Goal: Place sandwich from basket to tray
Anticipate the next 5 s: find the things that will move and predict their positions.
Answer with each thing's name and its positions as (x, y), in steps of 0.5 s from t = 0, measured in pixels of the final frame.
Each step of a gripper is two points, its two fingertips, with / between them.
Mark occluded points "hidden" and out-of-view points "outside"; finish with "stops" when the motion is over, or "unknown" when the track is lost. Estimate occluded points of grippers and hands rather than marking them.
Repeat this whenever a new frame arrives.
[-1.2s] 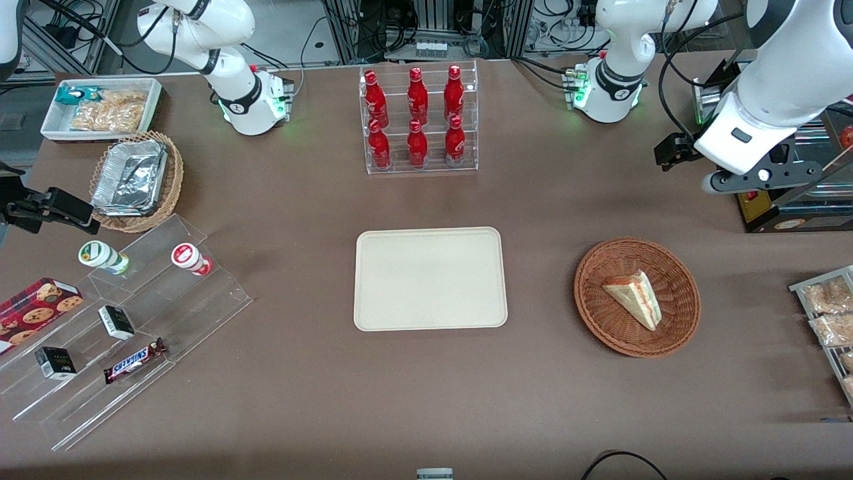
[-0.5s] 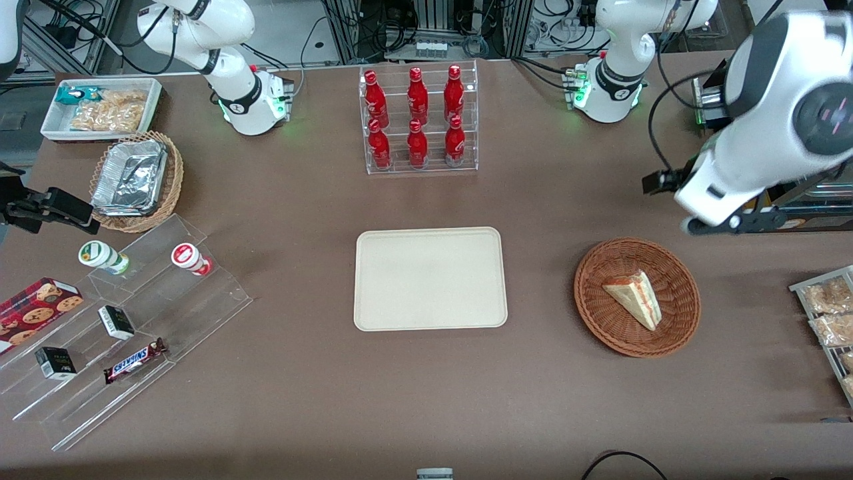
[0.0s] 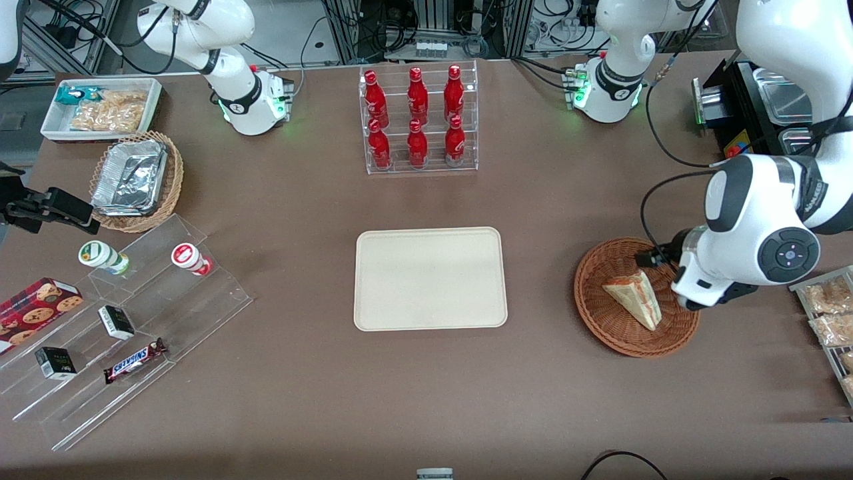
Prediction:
triangular sandwich: (636, 297) (636, 297) (636, 297) (636, 298) (618, 298) (544, 288) (471, 278) (433, 275) stops
gripper: (642, 254)/(682, 240) (635, 287)/(663, 262) (625, 298)/(651, 273) (612, 300)/(632, 279) (616, 294)/(623, 287) (537, 278)/(545, 274) (446, 249)/(453, 248) (426, 257)/(435, 256) (418, 264)/(447, 262) (439, 261)/(480, 255) (577, 260)/(626, 254)

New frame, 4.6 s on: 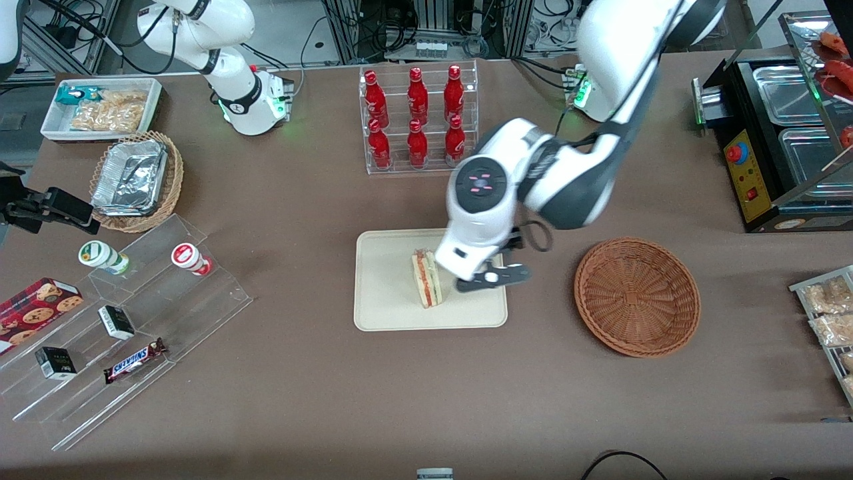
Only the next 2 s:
gripper: (464, 261)/(506, 252) (609, 256)/(659, 251) (665, 204)/(719, 196) (672, 166)/(726, 159) (689, 158)/(745, 150)

